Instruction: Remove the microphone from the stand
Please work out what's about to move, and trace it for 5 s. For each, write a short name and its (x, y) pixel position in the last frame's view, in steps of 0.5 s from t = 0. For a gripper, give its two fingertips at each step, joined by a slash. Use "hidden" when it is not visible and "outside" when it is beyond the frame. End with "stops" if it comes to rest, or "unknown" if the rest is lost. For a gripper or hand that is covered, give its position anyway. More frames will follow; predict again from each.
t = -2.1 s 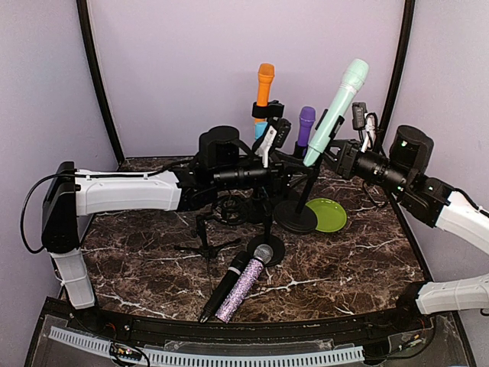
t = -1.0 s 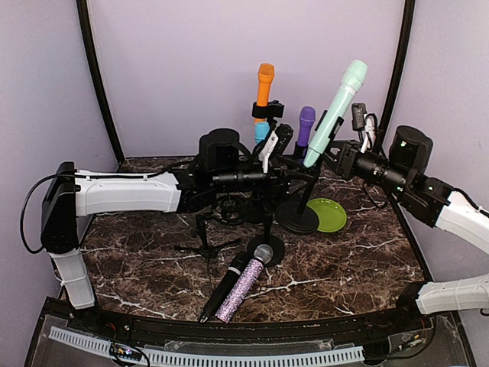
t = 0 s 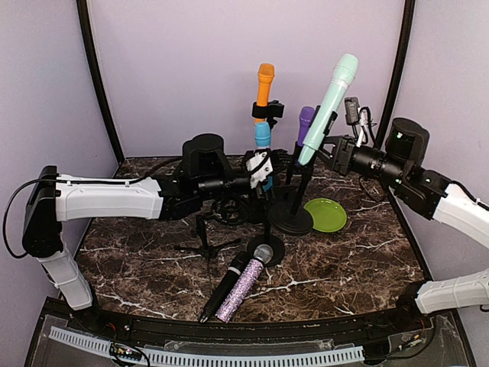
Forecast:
black round-base microphone stand: (300, 192) (299, 195) (299, 197) (299, 197) (300, 198) (301, 198) (303, 196) (303, 196) (304, 197) stops
robot's left gripper: (290, 162)/(297, 187) (296, 166)/(301, 187) (301, 171)/(303, 180) (304, 169)/(304, 170) (303, 167)/(303, 168) (290, 158)/(299, 171) (290, 169)/(296, 189) (297, 162)/(303, 185) (300, 165)/(304, 180) (300, 169)/(303, 178) (299, 169)/(303, 177)

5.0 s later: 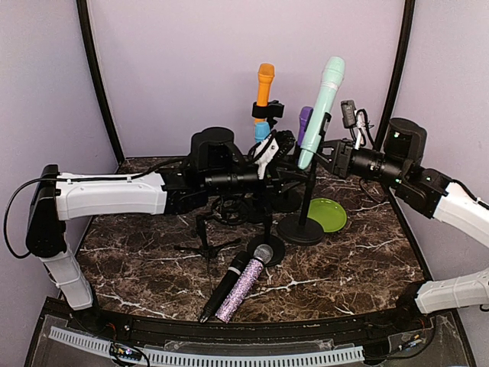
robot's left gripper: (299, 169)/(303, 176) (297, 167)/(301, 172) (295, 167)/(298, 170) (293, 169)/(296, 170) (273, 155)/(281, 159) (274, 152)/(281, 166) (291, 167)/(297, 181) (294, 171)/(296, 174) (294, 172)/(296, 173) (292, 171)/(294, 171) (271, 145)/(280, 151)

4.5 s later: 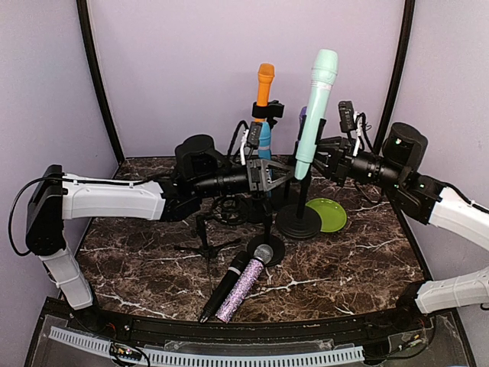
mint green microphone: (317, 112) (322, 105) (315, 101) (310, 102) (307, 103) stops
black round-base microphone stand: (303, 196) (302, 191) (296, 192) (294, 194) stops
robot's left gripper: (292, 171)/(293, 170) (268, 141)/(277, 148) (281, 176)/(285, 196) (282, 173)/(284, 195) (282, 166)/(285, 187) (287, 161)/(290, 182) (288, 160)/(290, 181) (283, 163)/(283, 185) (284, 163)/(285, 182) (287, 166)/(287, 174) (285, 175)/(285, 176)
robot's right gripper: (299, 150)/(302, 147) (305, 142)/(309, 140) (298, 140)/(301, 139) (293, 141)/(295, 141) stops

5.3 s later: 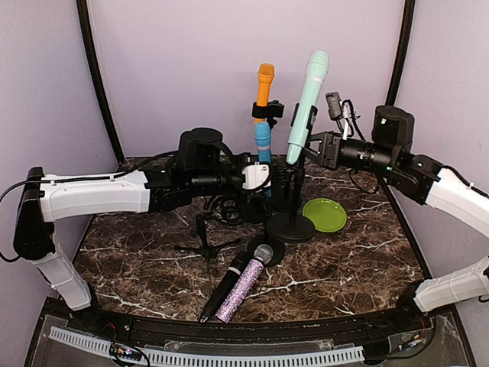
mint green microphone: (308, 106) (307, 106) (307, 107) (306, 107) (305, 108) (305, 108) (310, 107) (318, 107) (321, 107) (318, 112) (315, 113)
robot's left gripper: (283, 176)/(283, 182) (281, 159)/(283, 180) (282, 159)/(284, 180) (288, 165)/(288, 185) (289, 167)/(289, 180) (289, 167)/(289, 180) (289, 169)/(290, 181) (297, 172)/(300, 181) (298, 170)/(300, 176) (291, 156)/(295, 180) (293, 173)/(295, 194)
robot's right gripper: (293, 143)/(297, 143) (293, 144)/(296, 143) (292, 145)/(295, 145) (291, 145)/(294, 145) (291, 146)/(294, 145) (291, 145)/(294, 145) (294, 148)/(297, 147) (302, 149)/(305, 146) (305, 144)/(307, 142) (300, 150)/(303, 148) (298, 152)/(301, 150)

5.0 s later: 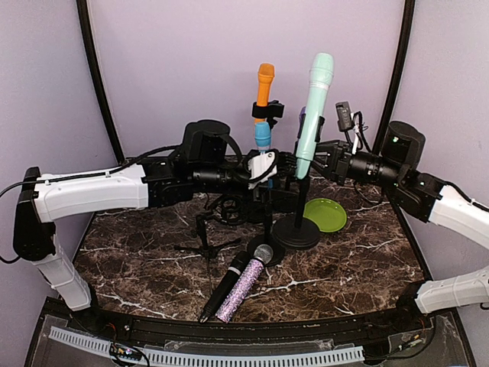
mint green microphone: (315, 113) (313, 114) (317, 115) (321, 125) (319, 133) (324, 138) (328, 151) (328, 160) (338, 161) (342, 176) (338, 190)
black round-base microphone stand: (300, 204) (302, 205) (305, 203) (302, 206) (297, 209) (298, 212) (299, 216) (299, 222) (312, 225) (328, 239) (329, 243)
robot's left gripper: (293, 173)/(295, 194) (293, 176)/(294, 182) (296, 174)/(297, 178) (295, 180)/(295, 184) (292, 185)/(292, 188) (295, 188)/(295, 192) (296, 193)/(297, 197) (299, 201)/(300, 205) (311, 205)/(312, 209) (315, 189)/(316, 210) (308, 145)/(315, 170)
robot's right gripper: (298, 152)/(301, 150) (298, 153)/(300, 151) (300, 156)/(302, 152) (303, 164)/(310, 157) (325, 161)/(340, 155) (324, 117)/(337, 117) (318, 116)/(324, 117) (320, 128)/(327, 130) (330, 128)/(339, 131) (333, 144)/(344, 146) (327, 161)/(338, 162)

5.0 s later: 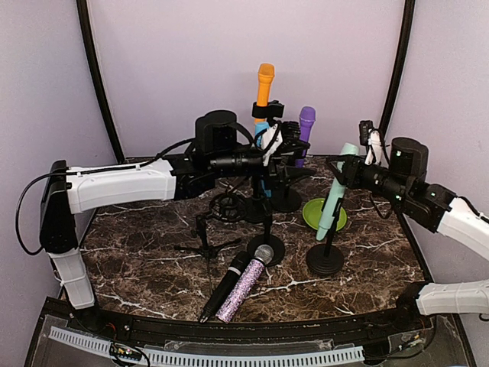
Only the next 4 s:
mint green microphone: (338, 190) (338, 194) (347, 199) (350, 199) (349, 200) (331, 208) (322, 212) stops
black round-base microphone stand: (329, 243) (329, 244) (332, 242) (332, 242) (332, 244) (312, 257) (301, 265) (297, 270) (295, 275)
robot's left gripper: (309, 147)/(315, 172) (311, 154)/(318, 178) (317, 182)/(325, 205) (305, 188)/(316, 208) (301, 188)/(313, 208) (294, 206)/(299, 229) (294, 227)/(293, 249) (307, 237)/(304, 259) (311, 242)/(310, 253)
robot's right gripper: (327, 160)/(338, 161) (327, 165)/(337, 165) (327, 178)/(347, 178) (336, 176)/(361, 180) (338, 180)/(347, 181) (311, 192)/(315, 188) (309, 204)/(307, 198) (306, 205)/(303, 199) (305, 204)/(302, 198)

